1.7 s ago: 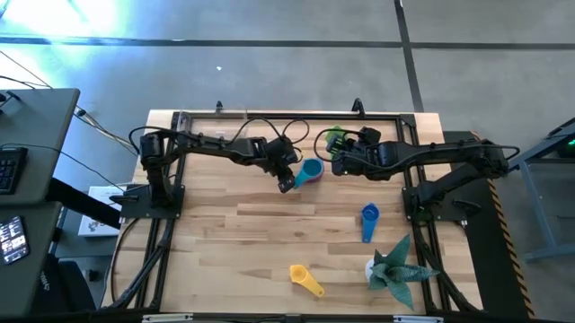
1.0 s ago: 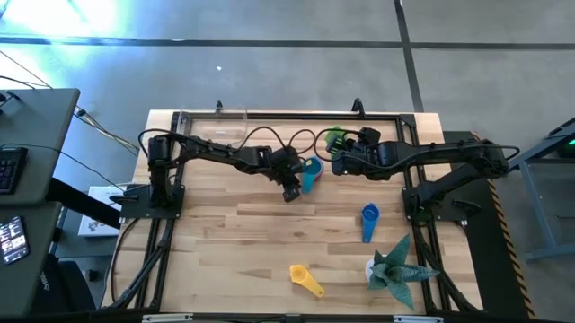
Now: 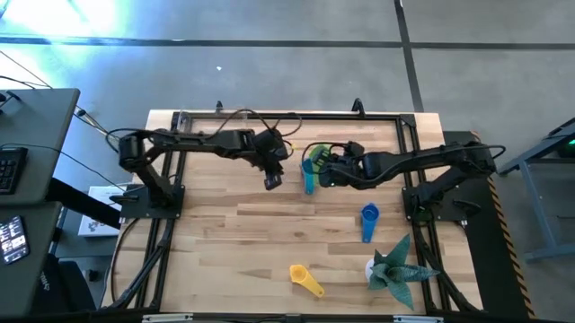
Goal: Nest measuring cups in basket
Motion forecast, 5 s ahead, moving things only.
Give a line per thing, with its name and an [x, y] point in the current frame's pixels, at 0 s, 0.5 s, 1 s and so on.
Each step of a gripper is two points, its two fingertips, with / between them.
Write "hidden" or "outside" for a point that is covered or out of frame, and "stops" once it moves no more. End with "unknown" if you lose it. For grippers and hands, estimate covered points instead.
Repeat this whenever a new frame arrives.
green measuring cup: [318, 160] [313, 168] stops
robot's left gripper: [282, 169]/[283, 173] [274, 158]/[274, 162] [266, 159]/[266, 163] [265, 159]/[265, 163] [265, 159]/[266, 163] [265, 159]/[265, 163] [261, 156]/[262, 160] [256, 143]/[258, 147] [254, 138]/[257, 141] stops
robot's right gripper: [327, 159]/[327, 159] [320, 166]/[320, 167] [317, 168]/[317, 168] [320, 168]/[320, 168] [319, 167]/[321, 169] [325, 171]/[328, 172] [344, 185]/[347, 183] [351, 193]/[351, 190] [361, 202]/[360, 199] [366, 207]/[365, 204] [363, 208]/[362, 204]

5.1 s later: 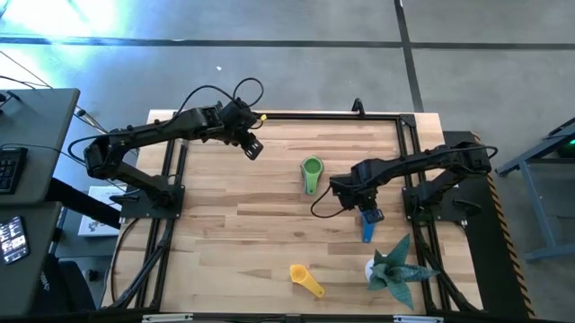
blue measuring cup: [369, 221] [369, 221] [369, 221] [369, 221] [356, 209] [329, 177] [314, 165] [311, 167] [312, 172] stops
robot's right gripper: [363, 208]/[362, 204] [364, 209]/[362, 206] [368, 208]/[366, 205] [367, 209]/[366, 207] [359, 201]/[359, 201] [331, 162]/[331, 162] [310, 141]/[310, 141] [309, 154]/[309, 154] [309, 159]/[309, 159] [310, 158]/[309, 157] [317, 158]/[315, 155]

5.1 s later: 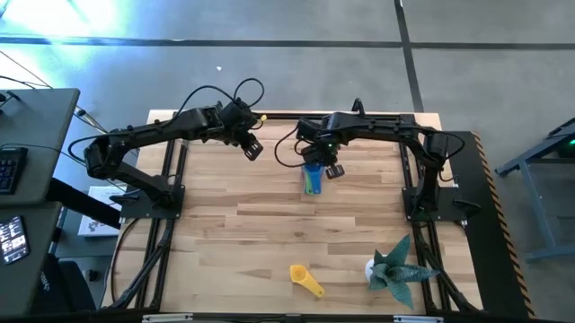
yellow measuring cup: [305, 279] [305, 279] [305, 279] [305, 279] [305, 279] [305, 279] [305, 279] [305, 279] [305, 278] [301, 263] [296, 239]
robot's left gripper: [254, 137]/[256, 140] [254, 137]/[256, 141] [254, 137]/[256, 141] [254, 137]/[256, 141] [249, 141]/[250, 146] [245, 155]/[246, 159] [245, 180]/[247, 184] [243, 202]/[244, 207] [242, 211]/[243, 216] [244, 203]/[245, 207] [247, 183]/[248, 188]
robot's right gripper: [321, 163]/[320, 160] [325, 181]/[326, 179] [322, 186]/[324, 184] [317, 190]/[319, 188] [306, 217]/[308, 215] [300, 247]/[305, 242] [302, 268]/[305, 263] [301, 270]/[304, 265] [301, 268]/[303, 264] [300, 263]/[300, 263] [290, 237]/[290, 237]

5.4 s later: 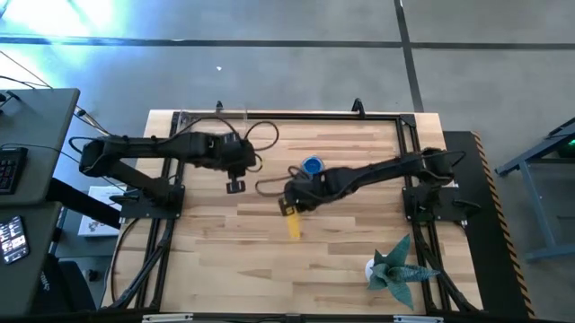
yellow measuring cup: [292, 219] [299, 201] [306, 184] [311, 173] stops
robot's left gripper: [246, 162]/[246, 167] [243, 146]/[244, 151] [242, 138]/[243, 142] [245, 140]/[246, 145] stops
robot's right gripper: [295, 207]/[295, 207] [318, 170]/[318, 170] [321, 158]/[321, 158] [319, 165]/[319, 165] [319, 165]/[319, 165] [318, 164]/[322, 164] [322, 178]/[325, 178] [317, 182]/[321, 182] [327, 176]/[331, 175] [312, 151]/[315, 148] [336, 143]/[338, 139]

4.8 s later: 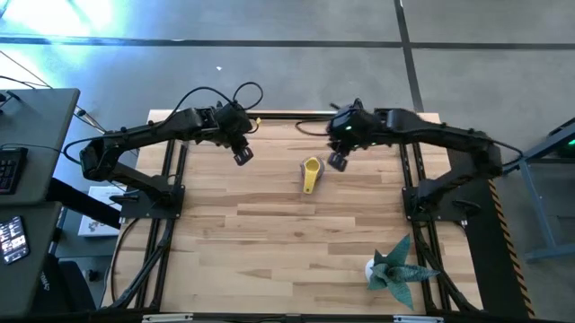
robot's left gripper: [245, 139]/[247, 143] [245, 139]/[247, 143] [244, 140]/[248, 142] [247, 145]/[251, 146] [257, 144]/[260, 145] [279, 134]/[282, 135] [285, 131]/[288, 132] [295, 150]/[297, 152] [311, 170]/[312, 172] [316, 181]/[317, 183] [303, 188]/[307, 192]
robot's right gripper: [327, 145]/[329, 141] [347, 150]/[348, 147] [363, 158]/[364, 154] [363, 166]/[364, 163] stops

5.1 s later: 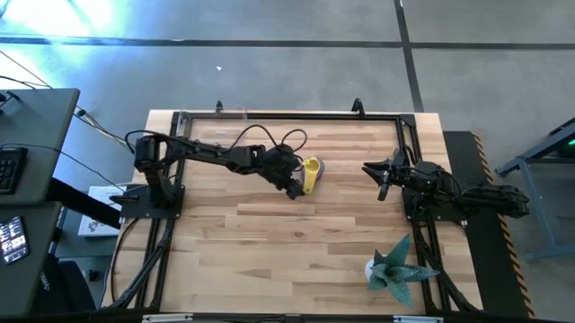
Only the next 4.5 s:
teal measuring cup: [312, 173] [312, 173] [312, 173] [312, 173] [313, 173] [313, 172] [315, 172] [317, 171] [317, 165] [312, 153]
green measuring cup: [312, 172] [312, 172] [312, 172] [312, 172] [313, 172] [313, 172] [315, 172] [317, 171] [318, 165] [313, 153]
blue measuring cup: [312, 172] [312, 172] [312, 172] [312, 172] [313, 172] [313, 172] [315, 172] [318, 171] [318, 164] [313, 153]
yellow measuring cup: [311, 173] [311, 173] [311, 173] [311, 173] [312, 173] [313, 172] [316, 172] [319, 172] [319, 164] [314, 152]
pink measuring cup: [313, 173] [313, 173] [313, 173] [313, 173] [313, 173] [313, 172] [314, 172] [316, 171] [315, 165] [311, 154]
purple measuring cup: [312, 173] [312, 173] [312, 173] [312, 173] [312, 173] [312, 172] [313, 172] [314, 171] [313, 165] [309, 154]
robot's left gripper: [300, 189]/[304, 193] [299, 183]/[305, 188] [299, 180]/[305, 183] [302, 179]/[309, 183] [307, 185]/[313, 187] [310, 185]/[315, 187] [311, 185]/[314, 186] [311, 184]/[313, 185] [313, 178]/[314, 178] [310, 164]/[310, 164]

